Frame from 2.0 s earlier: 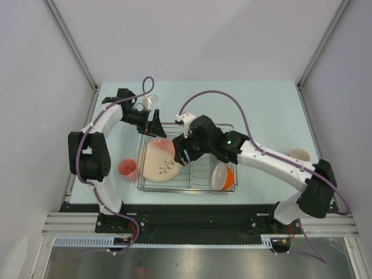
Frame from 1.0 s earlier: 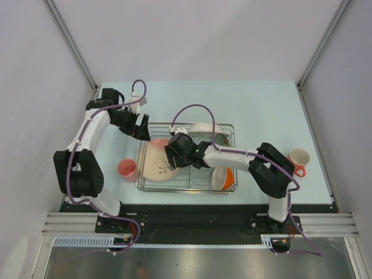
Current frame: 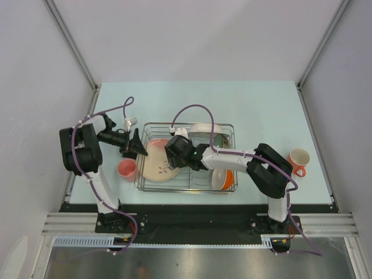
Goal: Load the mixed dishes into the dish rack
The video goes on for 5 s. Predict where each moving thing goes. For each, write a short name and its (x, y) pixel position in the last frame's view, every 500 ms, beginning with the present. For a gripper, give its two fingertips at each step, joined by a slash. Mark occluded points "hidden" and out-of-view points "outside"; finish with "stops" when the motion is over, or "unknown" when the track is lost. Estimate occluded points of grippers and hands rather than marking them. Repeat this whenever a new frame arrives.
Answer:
wire dish rack: (187, 158) (187, 158) (187, 158) (187, 158) (187, 158) (188, 158) (190, 157) (190, 157) (191, 157) (194, 159) (200, 165)
pink and cream plate: (162, 160) (162, 160) (162, 160) (161, 160) (161, 160) (162, 160) (163, 158) (164, 157) (164, 157) (166, 160) (168, 168)
orange and white bowl: (223, 177) (223, 177) (223, 177) (223, 177) (223, 177) (225, 178) (226, 178) (226, 178) (226, 178) (229, 182) (234, 190)
white plate: (207, 129) (207, 129) (207, 129) (207, 129) (207, 129) (210, 129) (212, 129) (213, 129) (214, 129) (218, 132) (223, 138)
green dish: (221, 143) (221, 143) (221, 143) (221, 143) (221, 143) (224, 144) (225, 144) (226, 143) (227, 143) (230, 147) (235, 155)
robot's left gripper: (140, 158)/(147, 154) (131, 149)/(142, 149) (111, 148)/(127, 150) (116, 153)/(132, 158) (120, 152)/(136, 158) (123, 151)/(139, 157) (123, 151)/(140, 156) (124, 149)/(141, 155) (124, 149)/(141, 155) (126, 150)/(143, 157) (130, 154)/(146, 162)
robot's right gripper: (171, 164)/(184, 160) (171, 163)/(185, 159) (171, 163)/(184, 159) (171, 162)/(184, 159) (170, 161)/(183, 158) (173, 161)/(185, 158) (174, 160)/(186, 158) (173, 160)/(187, 158) (172, 163)/(187, 159) (172, 163)/(190, 161) (166, 174)/(186, 176)

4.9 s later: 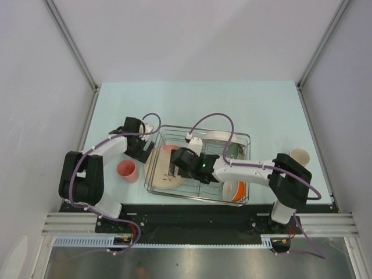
wire dish rack: (199, 165) (201, 166) (202, 167) (202, 167) (202, 167) (202, 167) (200, 164) (196, 156) (195, 152) (193, 151) (194, 148)
pink and cream plate: (167, 167) (171, 171) (173, 172) (174, 172) (174, 172) (174, 172) (173, 166) (171, 155) (169, 152) stops
orange and white bowl: (234, 189) (236, 191) (237, 192) (237, 192) (237, 192) (237, 192) (234, 188) (226, 181) (224, 178) (223, 176) (226, 170)
white plate: (222, 138) (225, 140) (226, 141) hidden hidden hidden (224, 138) (221, 132) (220, 129) (216, 126) (212, 122)
green dish: (234, 155) (237, 157) (238, 159) hidden (237, 160) (237, 160) (235, 158) (233, 153) (232, 151) (230, 148) (230, 142)
robot's left gripper: (129, 153)/(145, 161) (135, 157)/(150, 165) (129, 160)/(145, 168) (113, 130)/(131, 136) (146, 126)/(161, 135) (164, 118)/(177, 128) (164, 120)/(177, 129) (156, 116)/(171, 122) (154, 116)/(169, 120) (150, 117)/(166, 121) (147, 117)/(163, 121)
robot's right gripper: (170, 169)/(190, 171) (171, 171)/(190, 179) (185, 169)/(203, 178) (191, 151)/(211, 158) (201, 142)/(221, 150) (206, 140)/(226, 148) (209, 138)/(229, 146) (217, 132)/(236, 141) (242, 134)/(261, 147) (245, 140)/(263, 151) (243, 133)/(259, 144)

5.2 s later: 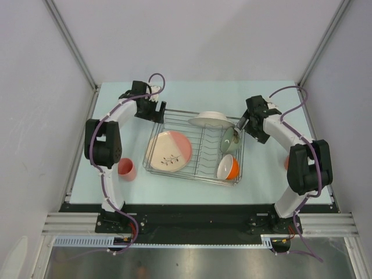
pink and cream plate: (169, 151) (169, 151) (169, 151) (169, 151) (169, 151) (169, 151) (169, 151) (169, 151) (169, 151) (168, 148) (165, 144)
orange and white bowl: (228, 167) (228, 167) (228, 167) (228, 167) (228, 167) (228, 167) (228, 167) (228, 167) (227, 167) (225, 164) (223, 161)
green dish: (231, 140) (231, 140) (231, 140) (231, 140) (231, 138) (231, 138) (231, 138) (231, 138) (231, 137) (228, 135) (225, 132)
robot's left gripper: (147, 119)/(162, 122) (146, 121)/(162, 125) (143, 123)/(159, 127) (122, 126)/(139, 132) (121, 149)/(137, 157) (127, 148)/(142, 156) (132, 144)/(147, 150) (132, 144)/(147, 148) (133, 146)/(147, 149) (133, 146)/(148, 150) (129, 142)/(145, 146)
robot's right gripper: (243, 129)/(259, 140) (249, 116)/(265, 129) (191, 130)/(211, 132) (175, 148)/(194, 150) (173, 153)/(191, 156) (175, 154)/(193, 157) (175, 153)/(193, 157) (175, 152)/(193, 157) (174, 151)/(192, 156) (174, 152)/(192, 157) (169, 146)/(186, 151)

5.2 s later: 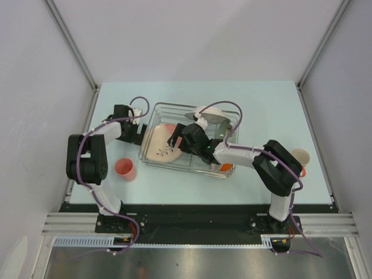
wire dish rack: (191, 140) (188, 135) (187, 133) (202, 134) (210, 135) (201, 137) (197, 140) (199, 140) (204, 138) (204, 138) (207, 138)
pink and cream plate: (164, 142) (162, 136) (162, 134) (169, 132) (172, 133) (165, 138) (163, 142) (165, 144) (166, 143) (166, 143) (170, 143)
orange and white bowl: (222, 160) (218, 155) (217, 153) (234, 151) (244, 150) (235, 148) (231, 145) (233, 144) (238, 142) (238, 142) (241, 140)
white plate: (208, 115) (205, 110) (205, 109) (222, 109) (232, 111) (220, 113) (213, 114) (214, 114) (217, 112) stops
green dish: (224, 131) (221, 128) (220, 127) (233, 125) (240, 126) (231, 128) (225, 127) (227, 126) (230, 124) stops
robot's left gripper: (127, 140)/(144, 145) (126, 140)/(143, 143) (126, 139)/(143, 142) (135, 143)/(151, 149) (147, 150)/(161, 158) (131, 155)/(146, 158) (123, 143)/(138, 144) (139, 133)/(154, 136) (142, 134)/(156, 137) (152, 130)/(165, 133) (147, 139)/(162, 142)
robot's right gripper: (168, 144)/(184, 149) (167, 137)/(179, 142) (173, 138)/(178, 140) (167, 140)/(169, 142) (167, 144)/(169, 145) (161, 154)/(163, 155) (162, 155)/(164, 156) (166, 157)/(168, 157) (167, 156)/(169, 157) (167, 156)/(169, 156) (172, 155)/(174, 155)

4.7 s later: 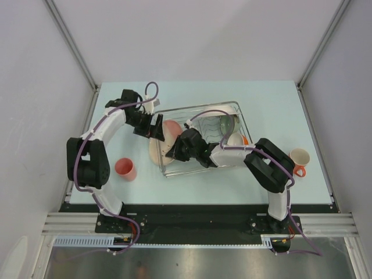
wire dish rack: (204, 138) (209, 138) (212, 137) (212, 137) (207, 136) (203, 136) (198, 135) (199, 136) (202, 137) (205, 138) (205, 138)
pink and cream plate: (166, 143) (173, 143) (179, 140) (193, 132) (199, 132) (196, 135) (197, 124) (200, 122) (203, 123) (205, 125) (206, 126)
orange and white bowl: (238, 142) (243, 139) (247, 136) (246, 135) (241, 136) (237, 139) (233, 141) (234, 143) (237, 145) (239, 148) (240, 148)
robot's left gripper: (150, 137)/(164, 139) (149, 138)/(163, 142) (155, 139)/(169, 142) (153, 139)/(166, 141) (150, 136)/(164, 139) (147, 125)/(160, 132) (148, 122)/(158, 132) (151, 122)/(159, 129) (161, 121)/(164, 123) (165, 117)/(168, 120) (164, 105)/(176, 116)
robot's right gripper: (168, 155)/(170, 156) (176, 155)/(178, 155) (186, 152)/(188, 152) (204, 136)/(206, 136) (210, 141)/(212, 141) (208, 142)/(210, 141) (214, 132)/(216, 130) (217, 129)/(219, 127) (222, 131)/(224, 128) (224, 133)/(226, 131) (223, 136)/(225, 134)

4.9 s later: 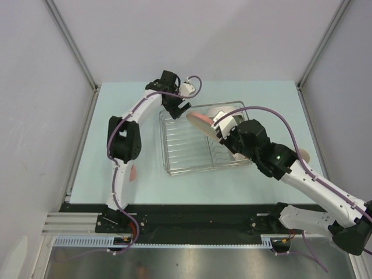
pink and cream plate: (205, 126) (209, 126) (212, 126) (212, 128) (210, 131) (207, 134) (208, 136) (210, 138) (209, 140) stops
orange and white bowl: (239, 148) (240, 149) (240, 149) (238, 149) (235, 152) (231, 157) (230, 160) stops
robot's left gripper: (169, 103)/(179, 116) (147, 128)/(163, 134) (155, 140)/(169, 143) (160, 138)/(165, 139) (158, 130)/(162, 132) (158, 127)/(162, 129) (159, 126)/(162, 129) (154, 127)/(163, 137) (153, 127)/(164, 138) (147, 107)/(160, 114) (145, 105)/(157, 110)
robot's right gripper: (223, 136)/(225, 133) (228, 136)/(230, 134) (229, 137)/(231, 134) (230, 137)/(232, 135) (226, 141)/(228, 138) (225, 141)/(227, 138) (224, 142)/(225, 139) (225, 142)/(226, 139) (225, 143)/(226, 141) (221, 146)/(222, 143) (220, 146)/(221, 144)

